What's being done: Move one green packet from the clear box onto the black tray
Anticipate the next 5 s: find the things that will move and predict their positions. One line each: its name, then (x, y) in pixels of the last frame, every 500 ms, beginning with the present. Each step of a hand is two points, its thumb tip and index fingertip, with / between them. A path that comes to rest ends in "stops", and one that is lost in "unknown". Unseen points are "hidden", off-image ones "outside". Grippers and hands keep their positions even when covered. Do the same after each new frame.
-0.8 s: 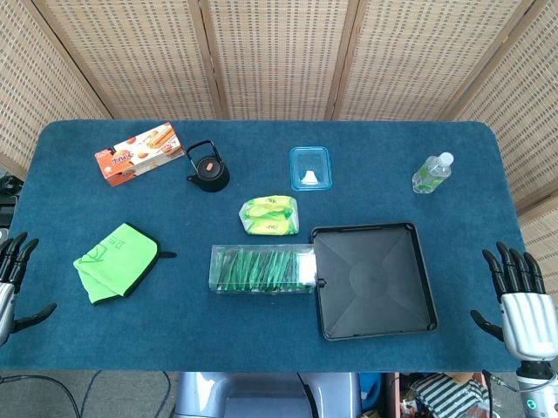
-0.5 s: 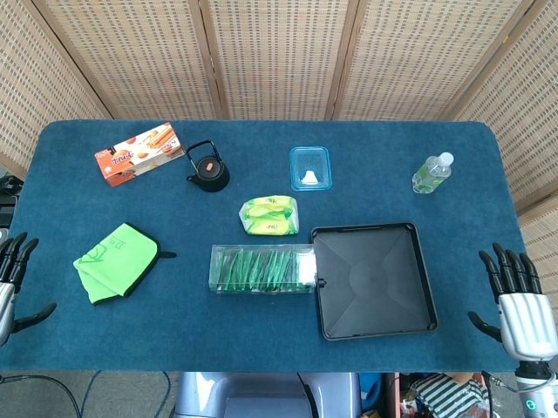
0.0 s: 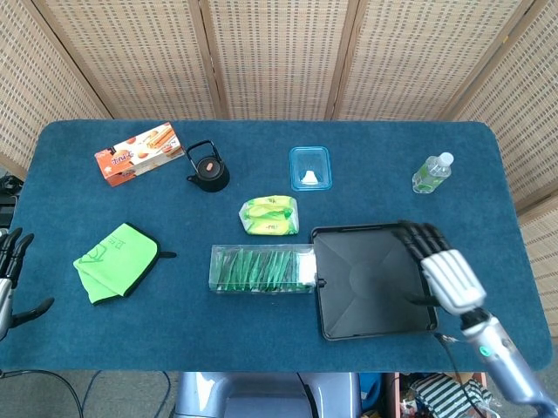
clear plastic box with hinged lid: (262, 269) (262, 269) (262, 269) (262, 268) (260, 265) (259, 255) (258, 247) stops
left robot hand: (53, 299)/(33, 234) (51, 294)/(30, 230) (52, 293)/(32, 228) (53, 293)/(33, 228) (53, 292)/(34, 228) (50, 291)/(29, 226) stops
right robot hand: (405, 297)/(393, 231) (316, 288)/(282, 231) (292, 288)/(264, 235) (291, 290)/(263, 238) (284, 280)/(261, 242) (283, 241)/(266, 207) (281, 212)/(268, 180) (271, 226)/(256, 194) (256, 266)/(242, 253) stops

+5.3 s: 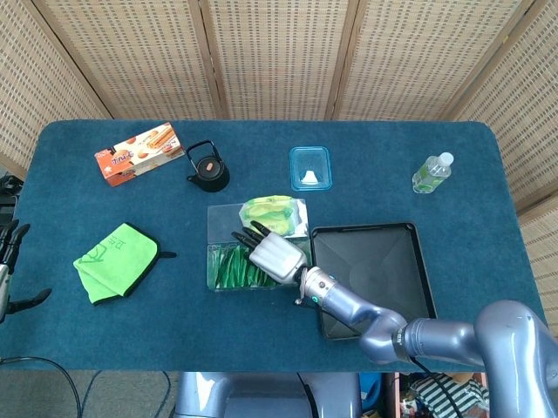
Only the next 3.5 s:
small bunch of green packets: (256, 266) (256, 266) (255, 266) (255, 266) (284, 244) (334, 255) (356, 271) (357, 275)
right robot hand: (258, 269)/(246, 256) (257, 268)/(247, 257) (255, 266)/(248, 258) (255, 260)/(248, 255) (291, 235)/(285, 228) (346, 244)/(340, 234) (386, 266)/(377, 235) (414, 280)/(401, 219)

